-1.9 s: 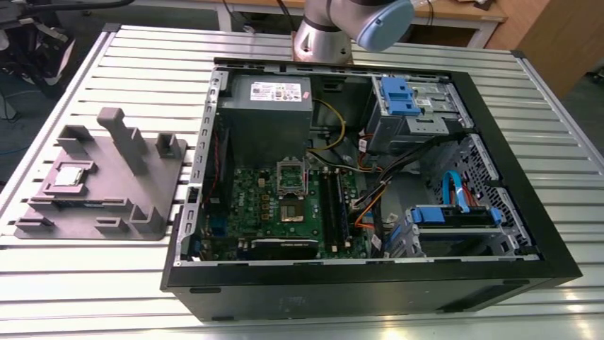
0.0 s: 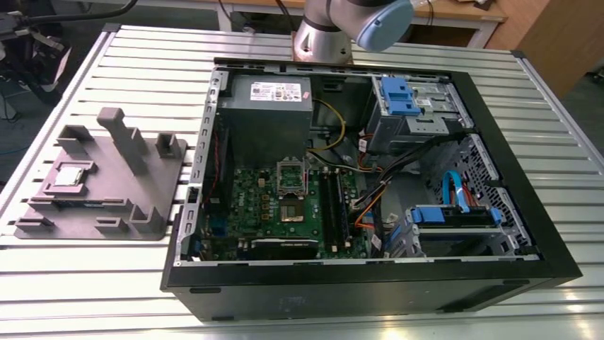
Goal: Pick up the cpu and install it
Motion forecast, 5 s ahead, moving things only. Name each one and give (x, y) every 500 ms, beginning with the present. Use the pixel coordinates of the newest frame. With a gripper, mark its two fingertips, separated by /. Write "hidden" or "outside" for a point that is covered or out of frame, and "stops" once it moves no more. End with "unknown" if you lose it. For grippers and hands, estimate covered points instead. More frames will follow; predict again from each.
gripper: (57, 116)/(57, 116) (58, 120)/(57, 120) (56, 124)/(56, 124) (53, 128)/(53, 128) (52, 132)/(51, 132) (52, 137)/(51, 137) (51, 141)/(51, 141) (51, 146)/(51, 146) (52, 150)/(51, 150) (52, 155)/(51, 155) (52, 159)/(52, 159)

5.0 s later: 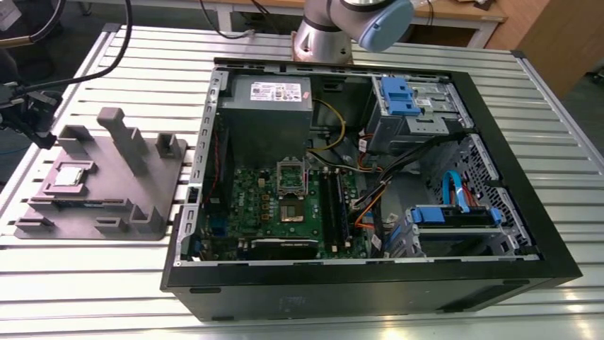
gripper: (52, 159)/(52, 159) (54, 160)/(54, 160) (54, 161)/(54, 161) (55, 161)/(55, 161) (57, 164)/(57, 164) (58, 166)/(58, 166) (59, 166)/(58, 166) (59, 166)/(58, 166) (61, 166)/(56, 166) (67, 166)/(50, 165) (69, 166)/(48, 165)

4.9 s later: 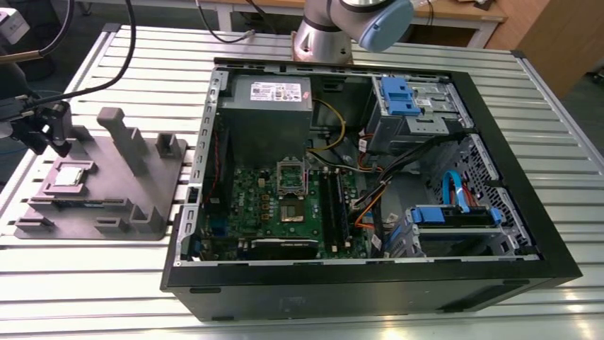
gripper: (69, 166)/(48, 165) (69, 166)/(48, 165) (69, 166)/(48, 165) (70, 167)/(49, 166) (72, 169)/(51, 168) (74, 171)/(54, 171) (75, 174)/(55, 173) (75, 176)/(55, 175) (77, 178)/(57, 178) stops

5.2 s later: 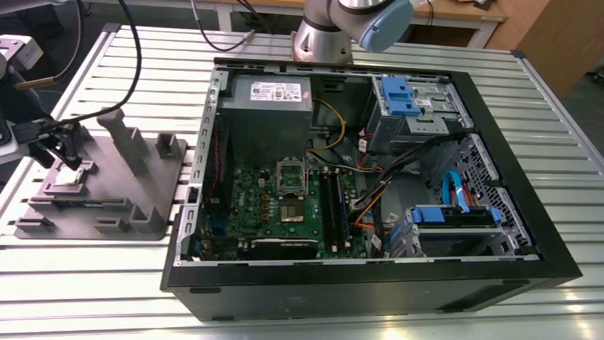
gripper: (79, 180)/(57, 179) (81, 181)/(57, 180) (83, 184)/(59, 183) (83, 184)/(59, 183) (85, 184)/(57, 183) (86, 186)/(59, 185) stops

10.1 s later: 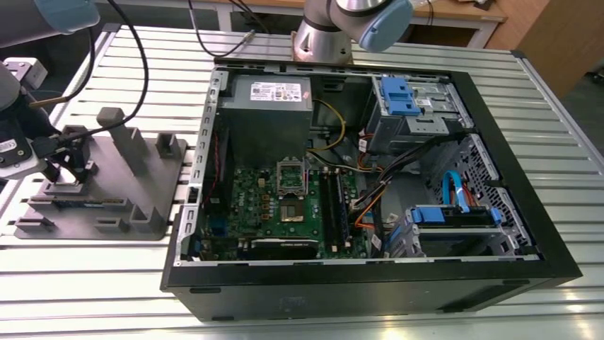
silver square CPU: (68, 176) (68, 176) (67, 175) (65, 173) (64, 172) (64, 171) (62, 169) (59, 165) (54, 161) stops
gripper: (86, 191)/(63, 192) (86, 191)/(63, 192) (85, 190)/(62, 191) (84, 189)/(61, 190) (84, 188)/(60, 189) (83, 188)/(60, 189) (82, 186)/(58, 187) (78, 182)/(54, 183) (73, 177)/(48, 178) stops

